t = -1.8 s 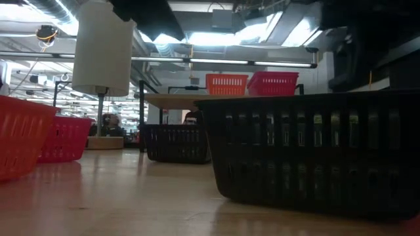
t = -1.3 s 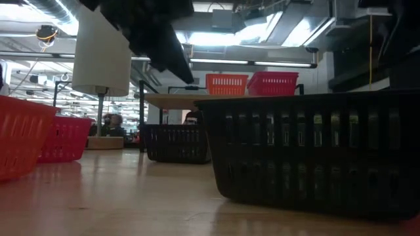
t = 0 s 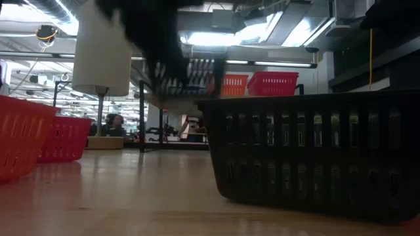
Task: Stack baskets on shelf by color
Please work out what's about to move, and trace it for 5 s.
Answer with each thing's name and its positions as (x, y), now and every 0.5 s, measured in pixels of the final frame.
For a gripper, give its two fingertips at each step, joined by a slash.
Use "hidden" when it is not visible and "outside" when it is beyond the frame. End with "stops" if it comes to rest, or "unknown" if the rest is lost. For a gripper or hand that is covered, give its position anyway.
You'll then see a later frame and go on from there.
black plastic basket: (188, 85) (183, 58) (181, 60) (183, 82) (178, 83) stops
robot's left gripper: (185, 78)/(185, 78) (184, 24)/(184, 24) (182, 63)/(182, 63) (181, 83)/(181, 83) (179, 84)/(178, 84) (176, 86)/(175, 85) (177, 84)/(176, 84) (182, 61)/(181, 60) outside outside (258, 1)/outside

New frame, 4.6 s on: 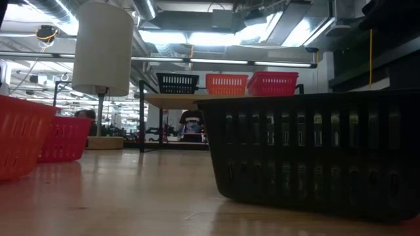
black plastic basket: (318, 154) (318, 154) (318, 154) (318, 154) (318, 153) (301, 71) (262, 7) (237, 10) (224, 30) (203, 38) (186, 46)
robot's left gripper: outside (259, 4)/outside (291, 21)/outside (286, 110)/(283, 102) (280, 136)/(277, 137) (276, 89)/(275, 89) outside outside (223, 13)/(223, 13) (200, 28)/(200, 28) (190, 34)/(190, 34)
robot's right gripper: (362, 27)/(355, 32) (356, 24)/(350, 30) (369, 23)/(362, 32) (374, 14)/(366, 25) (373, 6)/(365, 18) (384, 2)/(376, 16) outside/(410, 41) outside outside outside outside

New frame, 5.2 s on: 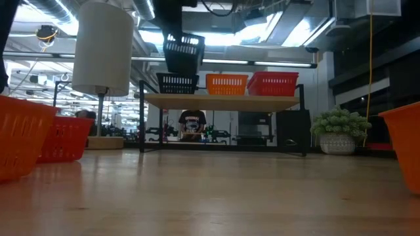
black plastic basket: (183, 54) (178, 62) (179, 70) (180, 71) (180, 72) (182, 73) (183, 75) (183, 81) stops
robot's left gripper: (181, 44)/(181, 44) (177, 56)/(177, 56) (176, 69)/(176, 69) (179, 68)/(179, 68) (187, 53)/(188, 52) (177, 65)/(178, 64) (176, 60)/(176, 60) (172, 64)/(172, 64) (166, 72)/(166, 72) (161, 67)/(161, 69) (151, 74)/(151, 76)

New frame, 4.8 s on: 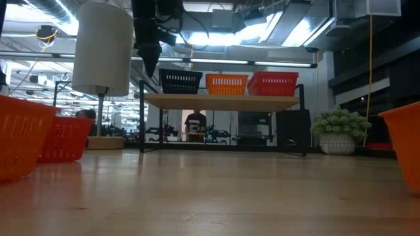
red plastic basket: (47, 139) (47, 139) (47, 139) (47, 139) (47, 139) (47, 139) (47, 139) (47, 139) (47, 139) (144, 141) (180, 142)
robot's left gripper: (151, 74)/(151, 75) (153, 83)/(153, 84) (160, 85)/(160, 86) (167, 68)/(168, 70) (176, 69)/(176, 69) (166, 72)/(166, 72) (190, 55)/(190, 56) (136, 47)/(135, 44) (51, 101)/(47, 101) (195, 87)/(196, 85) (90, 45)/(86, 40)

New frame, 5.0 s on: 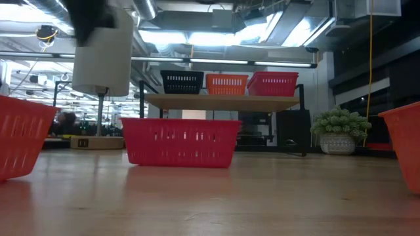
red plastic basket: (180, 142) (180, 142) (180, 142) (215, 143) (235, 144) (235, 144) (235, 144) (235, 144) (235, 144) (235, 144) (243, 144)
orange plastic basket: (18, 138) (18, 138) (18, 138) (35, 139) (45, 140) stops
robot's left gripper: (90, 45)/(86, 40) outside outside (175, 100)/(176, 97) (167, 84)/(168, 81) outside outside (148, 14)/(146, 13) (146, 25)/(145, 24) stops
robot's right gripper: outside outside outside outside outside outside (200, 64)/(202, 69) (194, 105)/(198, 108) (183, 98)/(189, 103) (185, 130)/(197, 133) (227, 156)/(234, 153)

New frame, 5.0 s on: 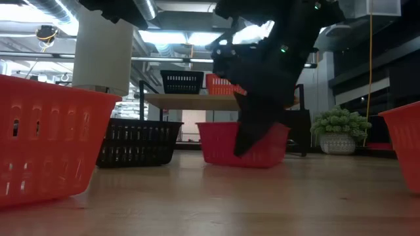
red plastic basket: (243, 144) (248, 144) (259, 110) (276, 50) (288, 29) (272, 33) (270, 62) (273, 73) (272, 78) stops
robot's right gripper: (227, 156)/(234, 153) (232, 156)/(237, 151) (266, 150)/(266, 149) (271, 27)/(271, 27) (283, 14)/(283, 14) (273, 34)/(273, 34) (270, 62)/(270, 62) (275, 77)/(275, 77) (276, 73)/(274, 74) (279, 74)/(277, 75) (278, 70)/(277, 73)

